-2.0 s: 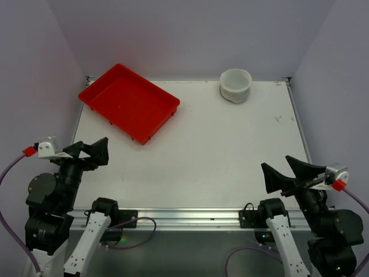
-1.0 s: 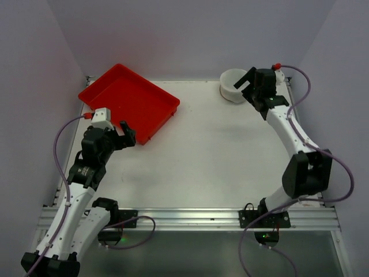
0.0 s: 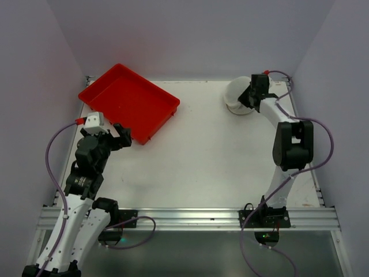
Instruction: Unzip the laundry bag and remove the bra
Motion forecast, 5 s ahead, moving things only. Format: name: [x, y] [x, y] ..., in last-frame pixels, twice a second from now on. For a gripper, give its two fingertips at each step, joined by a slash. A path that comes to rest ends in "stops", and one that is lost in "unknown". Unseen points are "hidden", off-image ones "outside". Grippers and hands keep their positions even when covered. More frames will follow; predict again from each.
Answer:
white mesh laundry bag: [239, 96] [234, 124] [220, 143] [214, 148] [214, 148] [213, 149] [208, 150] [206, 149] [208, 151] stops
robot's left gripper: [109, 131]/[129, 128] [109, 131]/[129, 128] [109, 131]/[129, 129] [110, 131]/[130, 129] [160, 149]/[176, 149] [192, 157]/[203, 157] [193, 144]/[193, 144] [188, 121]/[200, 124] [179, 147]/[195, 146] [193, 155]/[200, 153] [191, 147]/[192, 147]
robot's right gripper: [240, 100]/[240, 100] [231, 130]/[231, 130] [201, 167]/[209, 159] [183, 164]/[200, 154] [226, 141]/[243, 143] [222, 150]/[231, 151] [214, 160]/[214, 160] [184, 174]/[194, 175] [221, 143]/[237, 148] [220, 144]/[229, 147] [215, 158]/[215, 158]

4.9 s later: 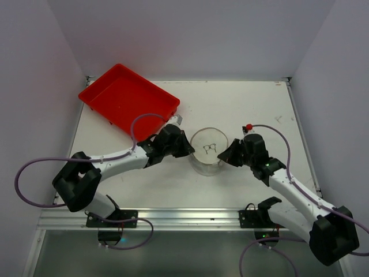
white mesh laundry bag: [209, 151] [204, 152] [204, 152] [205, 152] [205, 152] [204, 152] [197, 153] [193, 153] stops
robot's left gripper: [193, 150]/[193, 150] [187, 138]/[198, 138] [182, 166]/[194, 161] [192, 162]/[200, 156] [191, 164]/[199, 158] [200, 160]/[200, 160] [191, 157]/[191, 157] [188, 159]/[188, 159] [188, 159]/[188, 159] [186, 159]/[186, 159] [182, 157]/[182, 157]
robot's right gripper: [219, 157]/[219, 157] [207, 161]/[208, 162] [208, 164]/[211, 165] [208, 163]/[212, 165] [209, 163]/[213, 166] [214, 161]/[222, 164] [204, 171]/[211, 171] [197, 173]/[201, 172] [194, 172]/[197, 172] [198, 171]/[198, 171] [212, 161]/[212, 161]

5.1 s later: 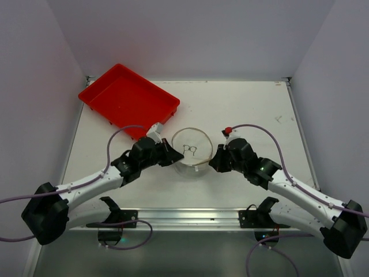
white mesh laundry bag: [192, 152] [201, 150] [203, 150] [204, 151] [199, 151] [203, 150] [204, 150] [203, 150] [202, 146] stops
robot's left gripper: [182, 155]/[182, 155] [183, 143]/[197, 141] [181, 159]/[192, 155] [193, 156]/[193, 156] [184, 153]/[184, 153] [182, 140]/[196, 138] [183, 153]/[192, 150] [190, 154]/[190, 154] [187, 149]/[187, 149] [184, 136]/[199, 134] [180, 154]/[190, 150]
robot's right gripper: [211, 162]/[211, 162] [198, 171]/[198, 171] [193, 166]/[193, 166] [200, 166]/[200, 166] [216, 163]/[216, 163] [194, 165]/[194, 165] [190, 165]/[191, 165] [206, 164]/[206, 164] [219, 161]/[219, 161] [196, 162]/[196, 162] [189, 160]/[189, 160]

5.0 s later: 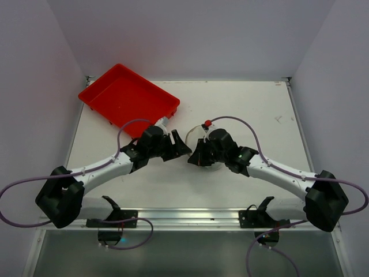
white mesh laundry bag: [204, 147] [195, 148] [191, 155] [190, 156] [191, 157] [192, 162] [192, 164] [192, 164] [192, 162] [193, 151] [194, 155]
pale green bra: hidden hidden hidden hidden hidden hidden hidden hidden [189, 161] [187, 152] [188, 157]
robot's left gripper: [180, 154]/[190, 150] [183, 154]/[183, 154] [176, 161]/[176, 161] [158, 160]/[173, 157] [153, 165]/[167, 161] [165, 163]/[175, 160] [174, 160]/[174, 160] [175, 160]/[175, 160] [173, 162]/[173, 162] [172, 162]/[172, 162] [172, 165]/[172, 165]
robot's right gripper: [189, 160]/[189, 160] [203, 159]/[203, 159] [213, 156]/[213, 156] [210, 159]/[220, 154] [190, 160]/[201, 154] [200, 164]/[212, 162] [197, 164]/[208, 163] [179, 163]/[194, 160] [188, 165]/[197, 164] [232, 149]/[241, 151] [219, 144]/[234, 150]

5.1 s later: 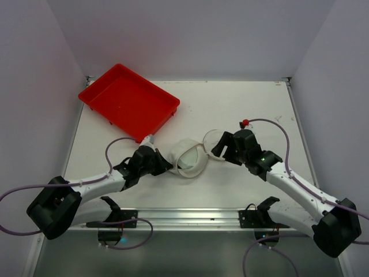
white mesh laundry bag: [194, 155] [194, 155] [196, 156] [197, 156] [197, 156] [197, 156] [197, 155] [197, 155] [199, 158] [203, 161] [205, 160]
pale green bra: [189, 158] [189, 158] [193, 159] [194, 159] [194, 159] [195, 158] [196, 158] [197, 158] [201, 156] [200, 148] [150, 94]
black bra: [186, 163] [186, 163] hidden hidden hidden hidden hidden hidden hidden hidden [202, 164]
robot's left gripper: [172, 166]/[172, 166] [173, 166]/[173, 166] [169, 165]/[173, 163] [187, 143]/[199, 145] [191, 155]/[202, 157] [185, 157]/[202, 159] [193, 158]/[193, 158] [195, 159]/[195, 159] [197, 164]/[197, 164] [194, 136]/[194, 136] [132, 73]/[132, 73]
robot's right gripper: [213, 150]/[226, 155] [199, 160]/[207, 163] [207, 162]/[207, 162] [206, 157]/[206, 157] [206, 158]/[206, 158] [206, 159]/[206, 159] [206, 160]/[206, 160] [206, 160]/[206, 160] [211, 161]/[211, 161] [211, 165]/[211, 165] [214, 164]/[214, 164]

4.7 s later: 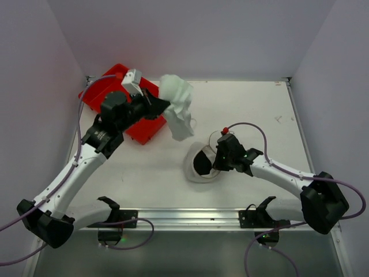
pale green bra: [176, 106] [127, 84] [119, 105] stops
robot's left gripper: [169, 102]/[169, 102] [121, 76]/[121, 76] [112, 98]/[122, 93] [140, 89]/[157, 86] [196, 146]/[205, 148] [198, 159]/[205, 159] [196, 155]/[211, 156] [201, 156]/[201, 156] [196, 161]/[196, 161] [205, 163]/[205, 163] [207, 166]/[207, 166]
robot's right gripper: [214, 166]/[214, 166] [214, 165]/[214, 165] [213, 166]/[213, 166] [212, 162]/[212, 162] [211, 161]/[211, 161] [212, 164]/[212, 164] [211, 165]/[211, 165] [208, 166]/[208, 166] [214, 164]/[214, 164] [214, 164]/[214, 164] [211, 153]/[211, 153]

